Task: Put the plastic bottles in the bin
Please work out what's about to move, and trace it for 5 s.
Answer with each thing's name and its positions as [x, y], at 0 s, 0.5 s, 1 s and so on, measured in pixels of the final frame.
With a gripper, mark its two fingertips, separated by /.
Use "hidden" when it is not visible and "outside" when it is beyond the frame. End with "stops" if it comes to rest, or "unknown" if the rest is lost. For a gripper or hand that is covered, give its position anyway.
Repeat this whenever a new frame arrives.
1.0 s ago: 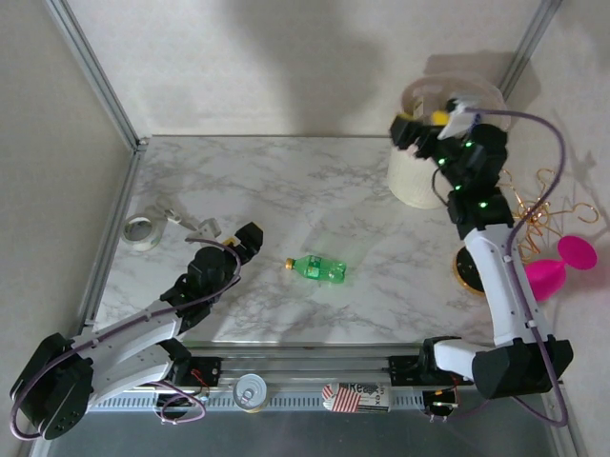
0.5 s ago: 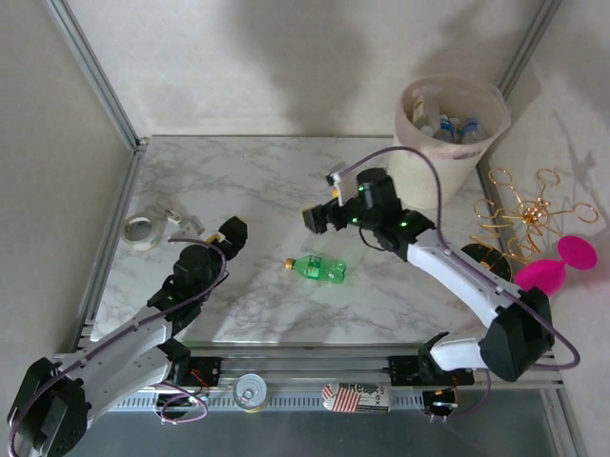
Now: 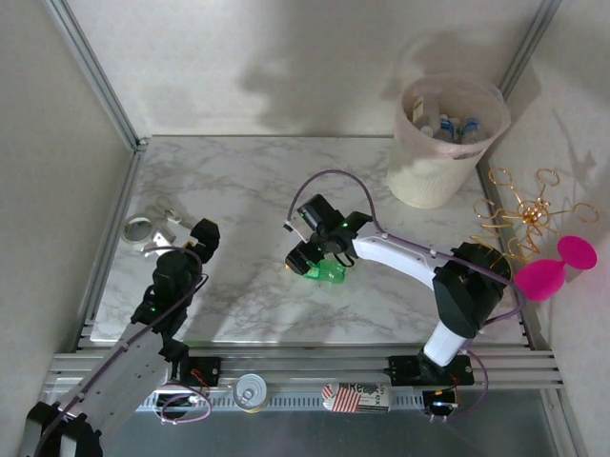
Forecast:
green plastic bottle: [317, 268] [317, 268] [315, 272] [313, 272] [307, 219] [379, 161] [451, 103] [462, 104] [462, 107] [460, 101] [453, 101]
robot's left gripper: [191, 241]/[207, 221] [193, 247]/[207, 226] [194, 247]/[207, 226] [195, 248]/[208, 227] [198, 247]/[212, 227] [219, 239]/[237, 225] [243, 244]/[266, 234] [243, 243]/[267, 233] [238, 240]/[262, 229] [225, 233]/[250, 220] [175, 223]/[205, 205]
robot's right gripper: [294, 262]/[316, 238] [303, 283]/[318, 256] [310, 280]/[319, 263] [305, 279]/[315, 263] [296, 224]/[309, 213] [370, 120]/[390, 118] [449, 84]/[471, 90] [452, 104]/[472, 110] [450, 101]/[483, 113] [439, 94]/[476, 104] [382, 179]/[414, 179]

